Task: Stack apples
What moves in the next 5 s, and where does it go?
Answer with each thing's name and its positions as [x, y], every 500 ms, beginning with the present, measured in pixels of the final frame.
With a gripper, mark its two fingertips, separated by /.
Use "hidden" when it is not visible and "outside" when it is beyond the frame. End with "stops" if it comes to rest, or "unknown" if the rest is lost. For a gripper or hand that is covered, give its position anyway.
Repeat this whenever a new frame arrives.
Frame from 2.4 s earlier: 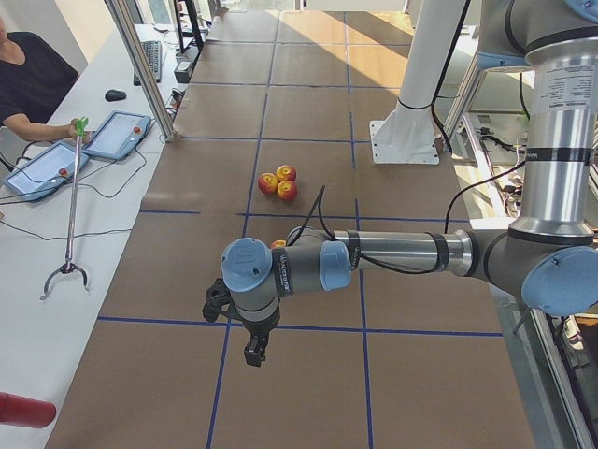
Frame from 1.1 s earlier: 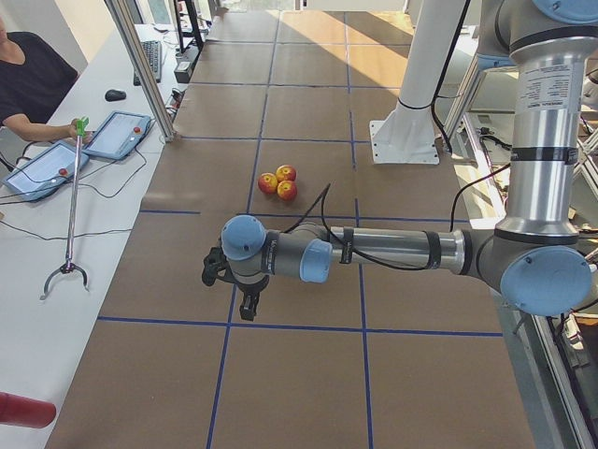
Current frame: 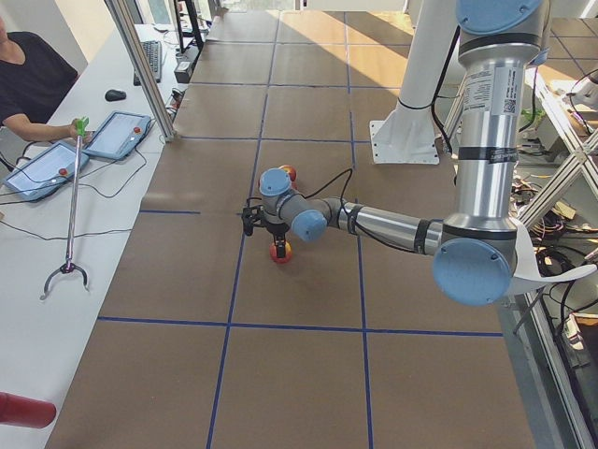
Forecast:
red-yellow apple: [280, 252] [280, 252] [280, 252] [281, 249] [281, 228] [282, 195] [282, 170] stops
black robot gripper: [281, 256]/[279, 244] [280, 260]/[279, 246] [278, 264]/[279, 247] [277, 261]/[279, 245] [279, 239]/[279, 224] [282, 204]/[279, 191] [285, 180]/[279, 167] [285, 180]/[279, 167] [286, 180]/[279, 167] [281, 180]/[276, 168] [270, 181]/[269, 170]

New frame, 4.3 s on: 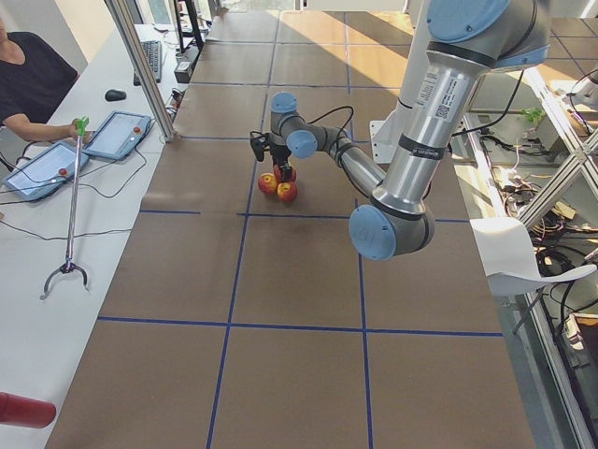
black robot gripper: [286, 180]/[279, 167] [274, 181]/[272, 169] [263, 182]/[265, 171] [250, 226]/[253, 216] [235, 287]/[239, 278] [231, 329]/[236, 320] [240, 345]/[245, 337] [249, 359]/[253, 351] [250, 363]/[255, 355] [252, 367]/[257, 360] [252, 370]/[257, 362]

